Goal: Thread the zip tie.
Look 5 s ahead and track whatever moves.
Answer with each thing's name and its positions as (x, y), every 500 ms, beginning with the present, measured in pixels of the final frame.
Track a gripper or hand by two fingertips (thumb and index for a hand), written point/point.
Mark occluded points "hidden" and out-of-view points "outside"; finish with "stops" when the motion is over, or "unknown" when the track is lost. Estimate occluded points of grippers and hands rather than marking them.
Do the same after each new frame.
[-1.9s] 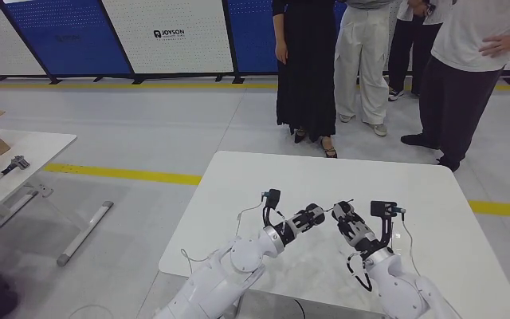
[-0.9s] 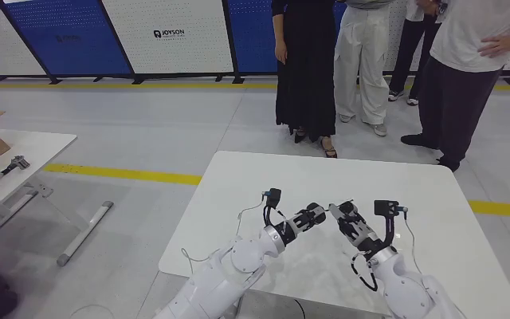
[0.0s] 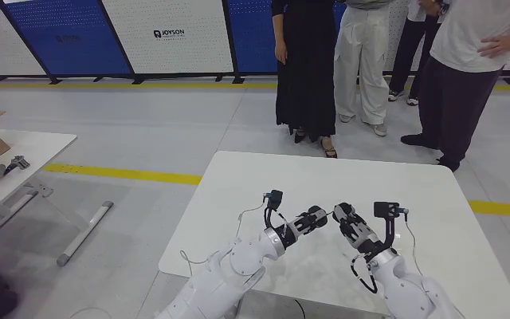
dark hand tool: (8, 169) (7, 169) (6, 169) (3, 151) (2, 140) hidden hidden hidden hidden hidden hidden
hand on the left: (286, 58)/(284, 64) (286, 58)/(284, 64) (287, 58)/(285, 64) (287, 58)/(285, 64) (287, 58)/(285, 64) (287, 58)/(285, 64) (287, 58)/(285, 64) (288, 58)/(287, 64) (292, 60)/(292, 65) (300, 64)/(299, 69) (302, 66)/(300, 71)
robot's right gripper: (334, 206)/(334, 206) (331, 206)/(341, 207) (332, 206)/(348, 207) (336, 206)/(336, 206) (337, 205)/(337, 205) (339, 204)/(339, 204) (340, 204)/(340, 204) (337, 205)/(337, 205) (331, 215)/(359, 217) (329, 218)/(362, 218) (324, 219)/(356, 218)

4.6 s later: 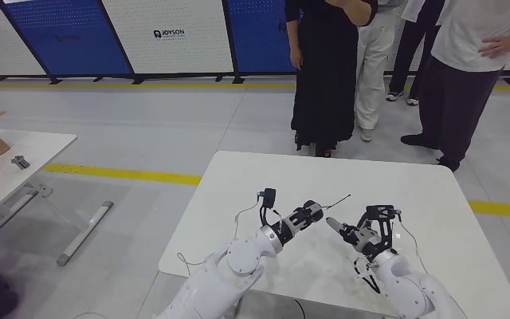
black zip tie: (333, 205) (334, 206) (335, 206) (336, 207) (337, 209) (336, 210) (333, 210) (331, 210) (328, 210) (326, 203) (312, 202)
hand on the right: (482, 41)/(478, 51) (488, 41)/(484, 51) (498, 45)/(494, 55) outside outside outside outside outside (482, 48)/(479, 58) (475, 44)/(472, 54) (477, 43)/(473, 53)
robot's left gripper: (321, 204)/(321, 204) (321, 205)/(321, 205) (322, 205)/(322, 205) (325, 208)/(325, 208) (325, 209)/(325, 209) (325, 209)/(325, 209) (327, 209)/(327, 208) (329, 207)/(329, 207) (324, 202)/(325, 202) (321, 200)/(321, 200) (307, 199)/(307, 199)
robot's right gripper: (326, 220)/(360, 218) (323, 219)/(355, 218) (321, 218)/(349, 217) (323, 215)/(340, 213) (325, 213)/(335, 212) (329, 213)/(329, 213) (325, 216)/(325, 216) (323, 220)/(323, 220) (325, 220)/(326, 220) (326, 219)/(328, 219) (362, 212)/(379, 216)

